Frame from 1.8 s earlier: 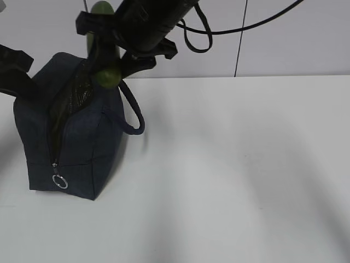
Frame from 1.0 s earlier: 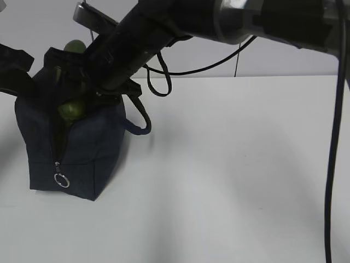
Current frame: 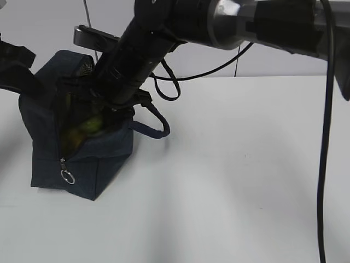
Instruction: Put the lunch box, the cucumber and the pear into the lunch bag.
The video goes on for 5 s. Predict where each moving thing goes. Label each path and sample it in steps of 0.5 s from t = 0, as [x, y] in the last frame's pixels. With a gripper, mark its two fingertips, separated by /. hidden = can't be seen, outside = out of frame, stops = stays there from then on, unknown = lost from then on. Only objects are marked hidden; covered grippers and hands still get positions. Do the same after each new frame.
dark blue lunch bag: [75, 126] [74, 126] [75, 126] [94, 128] [113, 129] [131, 129] [142, 125] [149, 129] [154, 133] stops
green cucumber: [85, 118] [70, 126] [69, 125] hidden hidden hidden hidden hidden hidden hidden [151, 131]
pale green lunch box: hidden [95, 134] [96, 134] [110, 134] [123, 134] [136, 133] [148, 131] [156, 134] [161, 137] [163, 137] [164, 137]
robot's left gripper: [40, 90]/[41, 90] [40, 91]/[41, 90] [40, 91]/[41, 91] [40, 92]/[41, 92] [64, 97]/[65, 97] [107, 108]/[108, 108] [112, 101]/[113, 101] [131, 110]/[132, 110] [131, 113]/[132, 113] [131, 117]/[133, 117] [126, 117]/[138, 118]
robot's right gripper: [69, 125]/[95, 126] [59, 107]/[87, 108] [105, 87]/[130, 82] [115, 113]/[125, 111] [140, 90]/[140, 90] [153, 76]/[153, 76] [174, 71]/[175, 71] [182, 76]/[182, 76] [177, 85]/[178, 85] [175, 85]/[181, 83] [166, 75]/[188, 67]

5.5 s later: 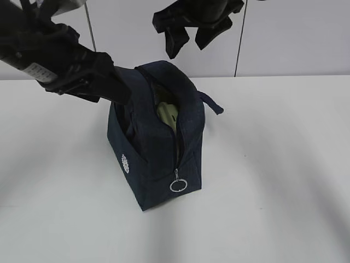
robot's left gripper: [108, 97]/[127, 97] [98, 86]/[118, 85] [90, 95]/[110, 97] [60, 114]/[82, 118] [51, 116]/[72, 122] [51, 121]/[71, 128] [51, 123]/[71, 131] [51, 126]/[71, 134] stops
robot's right gripper: [169, 56]/[195, 47] [184, 45]/[210, 35] [206, 94]/[230, 81] [225, 94]/[252, 82] [221, 175]/[243, 161] [191, 188]/[205, 169] [215, 164]/[223, 158] [213, 184]/[221, 183] [212, 176]/[216, 165] [211, 183]/[214, 170] [198, 192]/[201, 179]

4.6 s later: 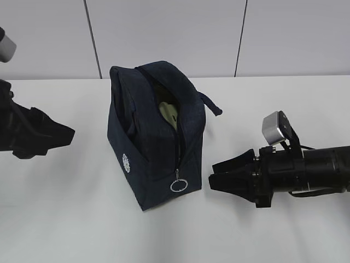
robot's right gripper: [210, 185]/[214, 173] [195, 198]/[197, 182] [192, 192]/[194, 176] [183, 198]/[184, 181] [179, 209]/[180, 192] [180, 204]/[180, 197] [177, 192]/[177, 188] [177, 188]/[177, 188] [181, 197]/[181, 197] [182, 198]/[182, 198] [178, 197]/[178, 197]

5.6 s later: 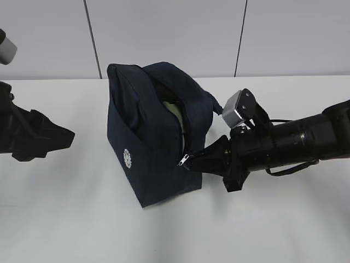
dark blue lunch bag: [157, 133] [154, 128] [151, 124] [153, 126] [153, 126] [153, 126] [153, 126] [154, 126] [158, 128] [157, 132] [155, 136]
robot's left gripper: [51, 129]/[71, 137] [52, 131]/[70, 139] [53, 134]/[72, 141] [110, 129]/[128, 138] [116, 159]/[136, 170] [137, 138]/[157, 144] [145, 152]/[164, 162] [150, 164]/[168, 174] [163, 163]/[173, 168] [168, 170]/[169, 170] [159, 180]/[160, 181]
robot's right gripper: [188, 166]/[188, 166] [186, 149]/[186, 149] [188, 147]/[188, 147] [189, 150]/[189, 150] [189, 150]/[189, 150] [190, 150]/[190, 150] [190, 150]/[190, 150] [190, 150]/[190, 150] [186, 149]/[186, 149] [186, 149]/[186, 149] [179, 122]/[179, 122]

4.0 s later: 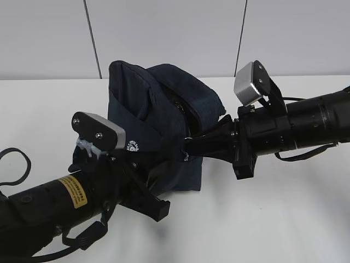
dark blue lunch bag: [159, 129] [157, 132] [155, 136] [154, 136] [154, 137] [152, 138] [149, 141] [146, 145] [141, 148] [135, 151] [133, 153]
robot's left gripper: [165, 163]/[172, 167] [168, 170]/[169, 170] [159, 180]/[159, 181] [158, 181]/[159, 181] [153, 184]/[154, 184] [155, 184]/[156, 185] [147, 190]/[147, 191] [138, 200]/[138, 200] [123, 204]/[124, 205] [111, 207]/[112, 207] [99, 215]/[99, 215]
robot's right gripper: [186, 149]/[186, 149] [186, 148]/[186, 148] [179, 120]/[179, 120] [175, 107]/[175, 107] [161, 101]/[161, 101] [156, 95]/[156, 95] [154, 90]/[154, 90] [140, 94]/[140, 94] [134, 97]/[134, 97] [129, 119]/[129, 119] [128, 109]/[128, 109]

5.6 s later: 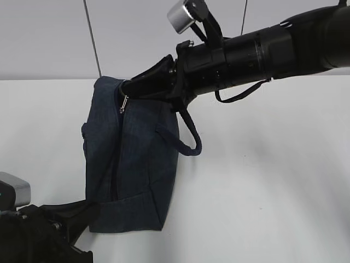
dark blue lunch bag: [131, 155] [132, 155] [132, 156] [133, 156] [131, 158] [127, 160] [125, 159] [124, 158] [125, 159] [128, 162] [129, 162]
robot's left gripper: [99, 216]/[100, 216] [101, 217]/[102, 217] [104, 219]/[104, 220] [104, 219]/[105, 219] [104, 221]/[105, 222] [101, 223]/[102, 223] [90, 221]/[103, 226] [85, 185]/[99, 191] [98, 164]/[102, 165] [105, 166]/[105, 166] [107, 168]/[107, 168]
robot's right gripper: [129, 89]/[129, 89] [122, 77]/[122, 77] [123, 82]/[123, 82] [120, 70]/[120, 70] [117, 78]/[117, 78] [119, 104]/[119, 104] [114, 89]/[114, 89] [113, 88]/[113, 88] [113, 88]/[113, 88] [112, 78]/[112, 78] [108, 72]/[108, 72]

